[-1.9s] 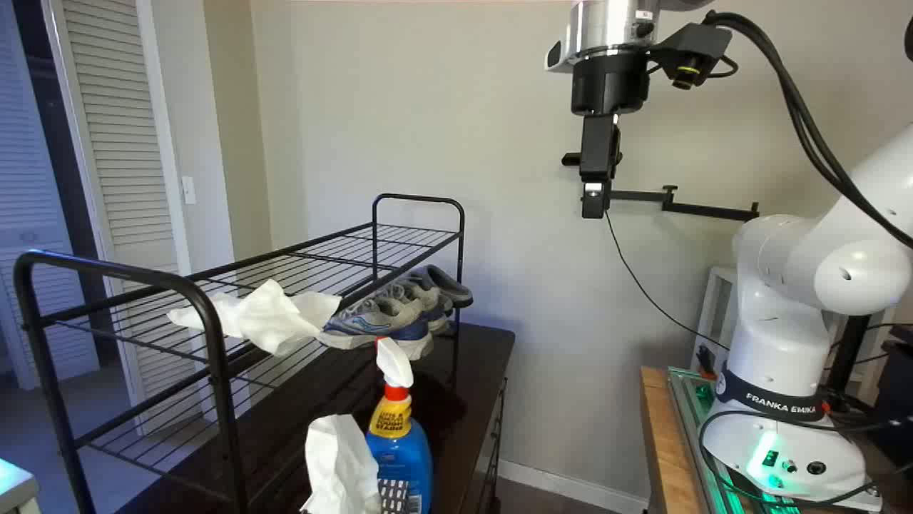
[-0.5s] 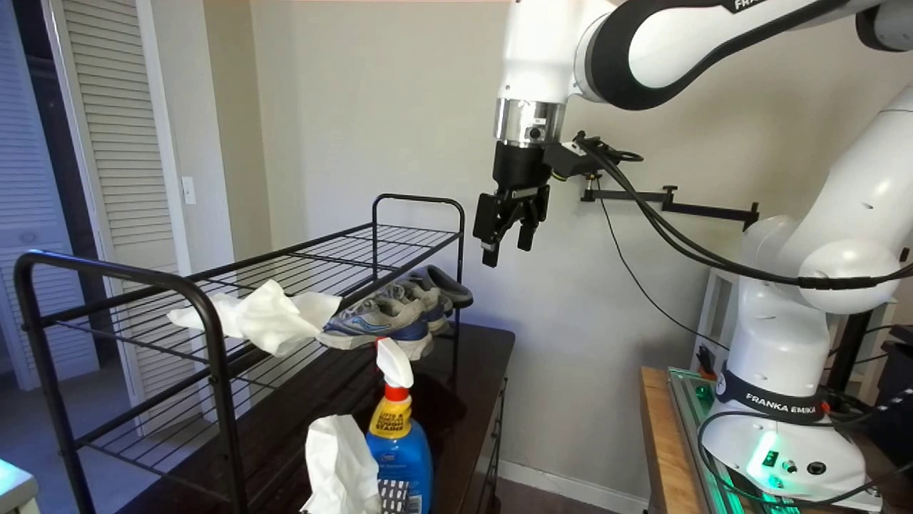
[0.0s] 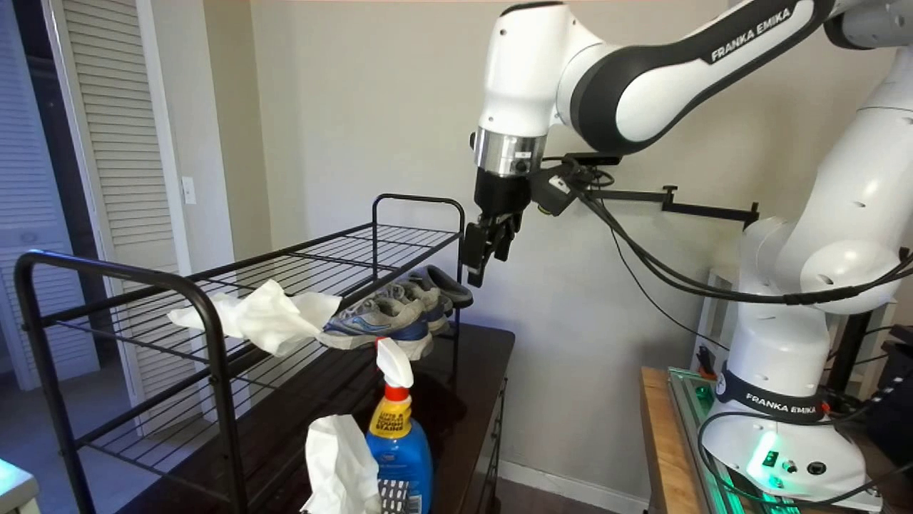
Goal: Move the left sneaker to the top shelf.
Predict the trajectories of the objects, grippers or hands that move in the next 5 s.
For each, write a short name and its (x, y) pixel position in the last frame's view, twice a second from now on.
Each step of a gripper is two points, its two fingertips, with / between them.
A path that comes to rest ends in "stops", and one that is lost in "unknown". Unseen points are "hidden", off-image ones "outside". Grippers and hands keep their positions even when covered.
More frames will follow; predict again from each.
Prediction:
gripper: (499, 258)/(474, 281) (452, 280)/(428, 300) (448, 282)/(424, 302) (436, 285)/(411, 305) (426, 294)/(398, 308) (417, 290)/(390, 303) (414, 302)/(388, 315) (414, 294)/(388, 306) (410, 300)/(383, 313) (404, 309)/(379, 322) (401, 304)/(373, 316)

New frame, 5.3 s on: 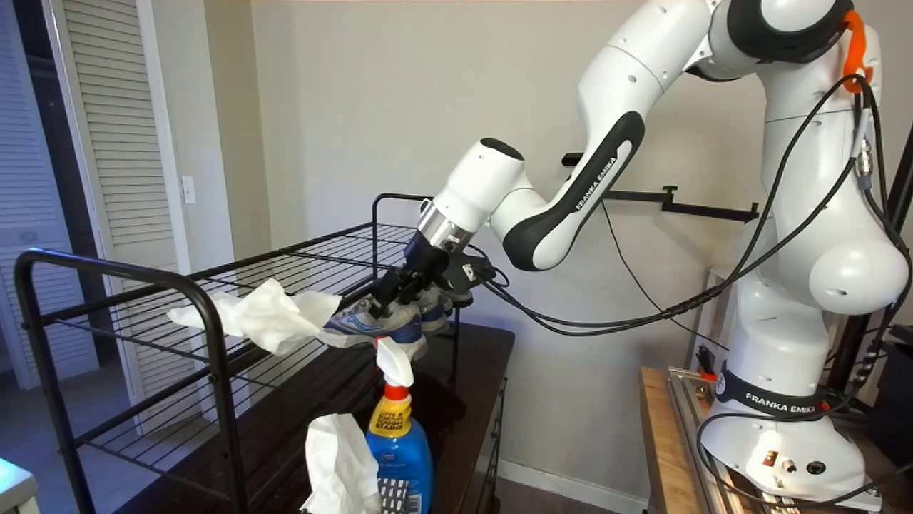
gray and blue sneaker: (372, 326) (375, 326) (376, 328) (382, 339) (386, 342) (406, 349) (470, 360) (529, 319) (542, 265) (538, 241) (518, 225)
gripper: (401, 304)/(373, 315) (401, 314)/(373, 325) (405, 315)/(377, 327) (414, 331)/(395, 342) (406, 343)/(400, 345) (415, 343)/(411, 344) (481, 353)/(477, 355) (536, 309)/(533, 311) (549, 220)/(545, 220) (549, 221)/(545, 222) (533, 208)/(529, 208)

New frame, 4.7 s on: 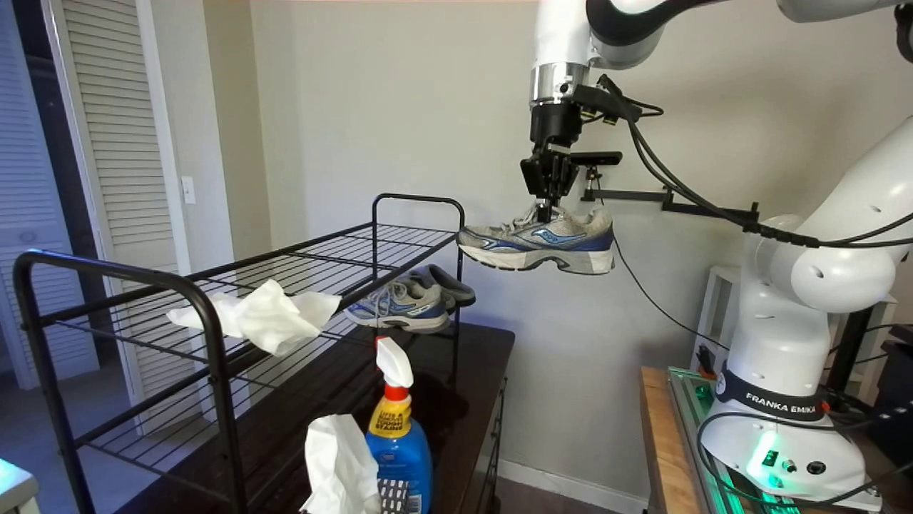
gray and blue sneaker: (538, 243) (500, 209) (478, 205) (468, 206) (445, 209) (404, 213) (364, 217) (334, 220) (344, 228) (344, 235) (339, 242)
gripper: (548, 222)/(544, 222) (512, 189)/(508, 189) (481, 179)/(477, 179) (477, 183)/(473, 183) (450, 188)/(445, 189) (414, 185)/(409, 185) (368, 194)/(361, 193) (333, 197)/(326, 196) (336, 205)/(329, 205) (337, 217)/(330, 216) (330, 221)/(323, 220)

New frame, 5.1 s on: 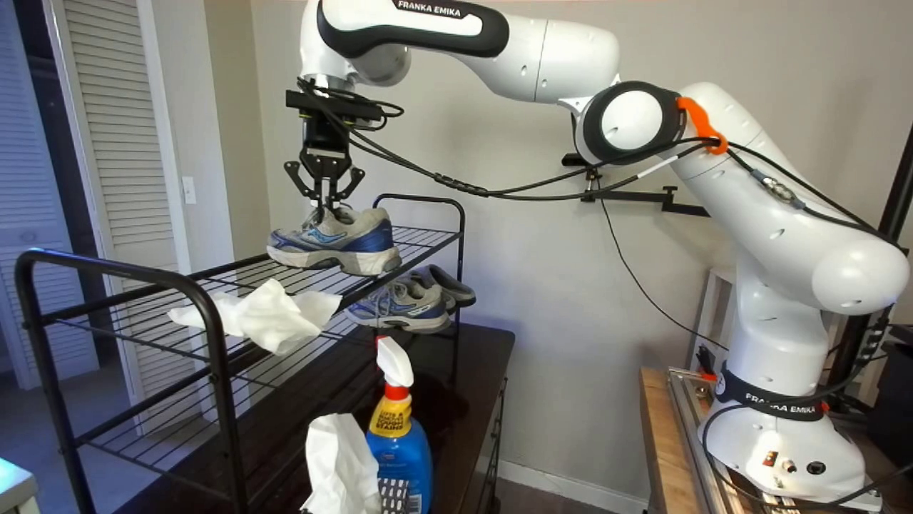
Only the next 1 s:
gripper: (329, 223)/(322, 223) (324, 230)/(315, 229) (339, 220)/(303, 217)

